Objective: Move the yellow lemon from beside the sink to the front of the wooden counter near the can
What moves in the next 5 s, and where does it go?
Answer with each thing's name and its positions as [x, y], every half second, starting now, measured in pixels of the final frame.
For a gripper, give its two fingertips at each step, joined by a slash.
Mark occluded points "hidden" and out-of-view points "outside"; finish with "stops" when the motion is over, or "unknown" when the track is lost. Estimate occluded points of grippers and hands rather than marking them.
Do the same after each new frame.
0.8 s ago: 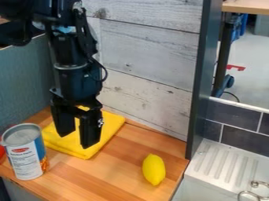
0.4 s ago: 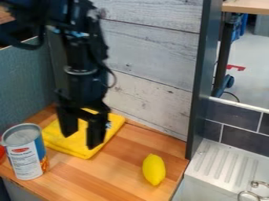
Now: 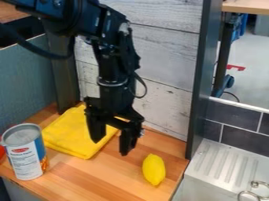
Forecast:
yellow lemon: [154, 169] [154, 169] [154, 169] [156, 170] [156, 170] [151, 170] [136, 177] [115, 197] [93, 195] [78, 191] [77, 189]
black robot gripper: [98, 141]/[125, 154] [116, 152]/[145, 163] [134, 163]/[165, 171] [140, 170]/[171, 176] [141, 183]/[169, 188] [135, 183]/[163, 188] [118, 192]/[150, 199] [97, 199]/[128, 199] [77, 199]/[105, 199] [64, 199]/[89, 199] [61, 199]/[88, 199]

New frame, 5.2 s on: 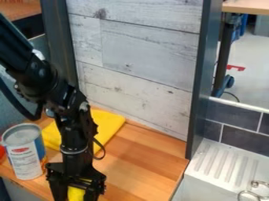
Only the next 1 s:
black robot gripper: [61, 199]/[88, 199] [54, 179]/[85, 188] [49, 157]/[82, 165]

